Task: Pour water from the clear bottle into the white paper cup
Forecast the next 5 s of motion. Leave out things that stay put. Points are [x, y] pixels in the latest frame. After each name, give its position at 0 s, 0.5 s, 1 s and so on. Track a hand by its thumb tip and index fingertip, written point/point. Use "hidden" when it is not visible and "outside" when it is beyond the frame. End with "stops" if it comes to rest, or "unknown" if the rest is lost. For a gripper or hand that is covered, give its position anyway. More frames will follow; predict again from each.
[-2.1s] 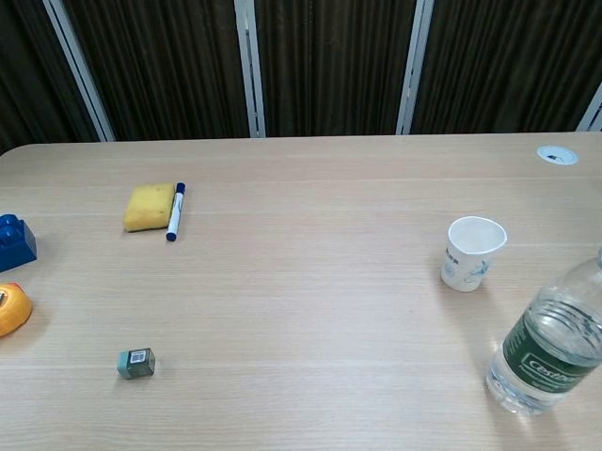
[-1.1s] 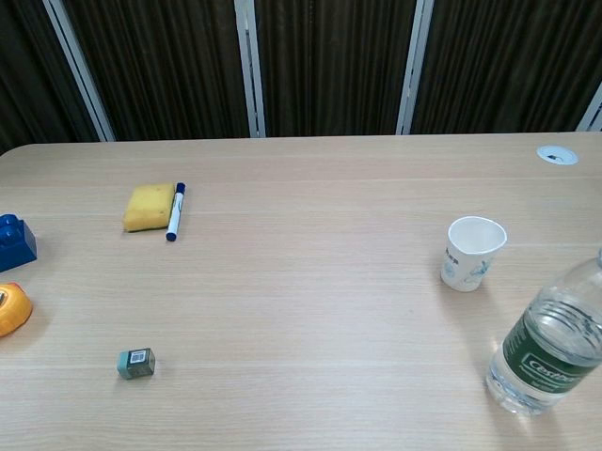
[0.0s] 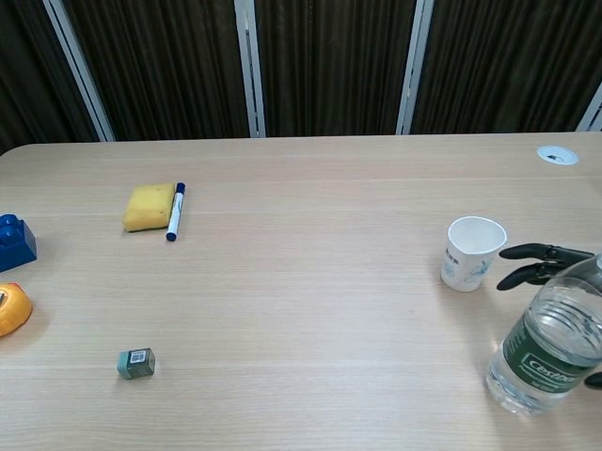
clear plastic water bottle with green label: [557, 338] [555, 336] [550, 327] [577, 279] [600, 235] hidden [600, 229] [600, 223] [600, 213] [600, 208] [600, 205]
robot hand with black fingers: [584, 381]/[499, 254] [550, 397]/[468, 274] [521, 374]/[473, 313] [557, 313]/[524, 283] [597, 268]/[556, 239] outside outside outside outside outside outside

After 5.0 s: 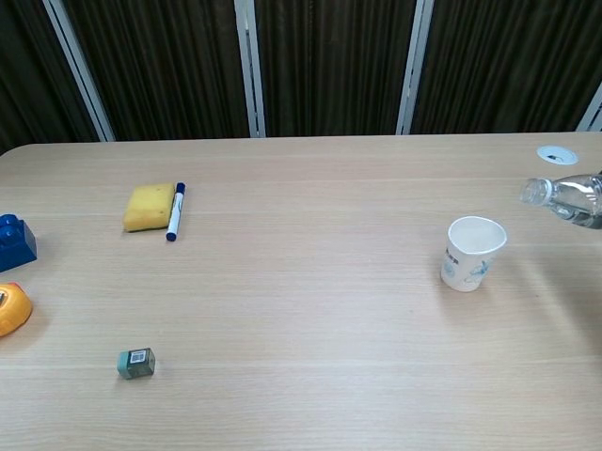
clear plastic water bottle with green label: [600, 205] [600, 204] [600, 203] [600, 203] [600, 196] [600, 190] [584, 212] [516, 260] [455, 284] [466, 288] [484, 294]
robot hand with black fingers: outside outside outside outside [589, 229]/[596, 167] [588, 218]/[580, 180] [574, 242]/[544, 220] [479, 298]/[460, 275] [421, 321]/[410, 294] [431, 325]/[412, 291] [461, 345]/[417, 258]

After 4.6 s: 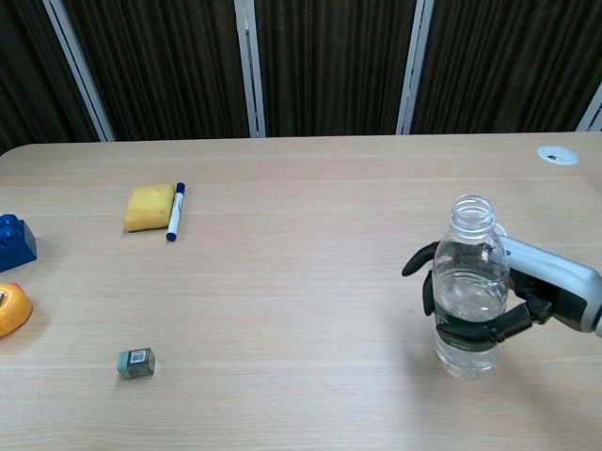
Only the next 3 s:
clear plastic water bottle with green label: [469, 290] [490, 295] [501, 297] stops
robot hand with black fingers: [436, 327]/[403, 274] [470, 352]/[422, 251] [507, 358]/[445, 245] [554, 359]/[481, 238] outside outside outside

